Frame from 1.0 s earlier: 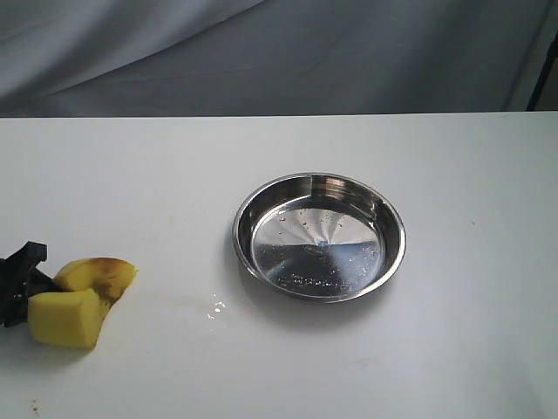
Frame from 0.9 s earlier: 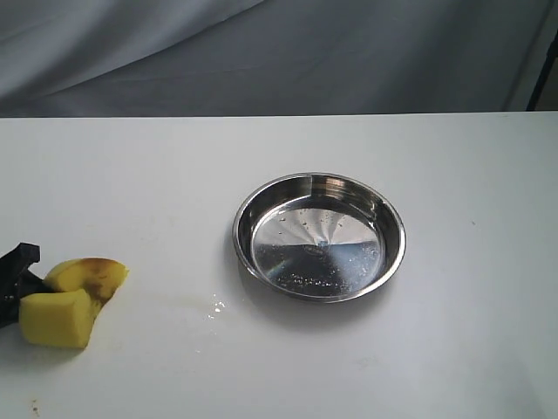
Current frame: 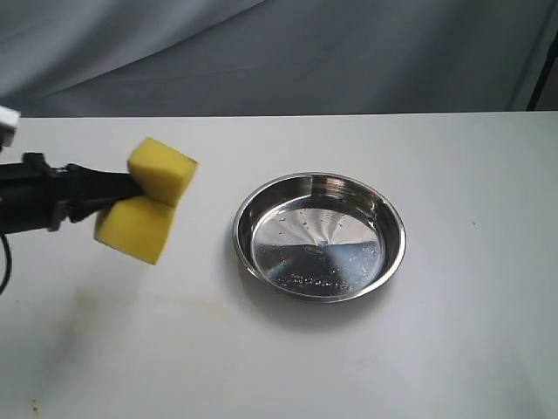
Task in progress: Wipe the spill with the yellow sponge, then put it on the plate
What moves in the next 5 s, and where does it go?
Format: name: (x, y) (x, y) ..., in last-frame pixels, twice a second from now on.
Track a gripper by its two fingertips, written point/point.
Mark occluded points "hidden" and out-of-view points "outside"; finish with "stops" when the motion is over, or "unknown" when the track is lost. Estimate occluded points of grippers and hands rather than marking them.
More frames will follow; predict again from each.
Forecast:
yellow sponge: (146, 201) (266, 222) (310, 238) stops
robot's left gripper: (138, 181)/(140, 181) (305, 179)/(309, 182) (284, 185)/(335, 215) (245, 87)/(310, 122) (61, 77)/(157, 119) (9, 87)/(20, 90) outside outside outside stops

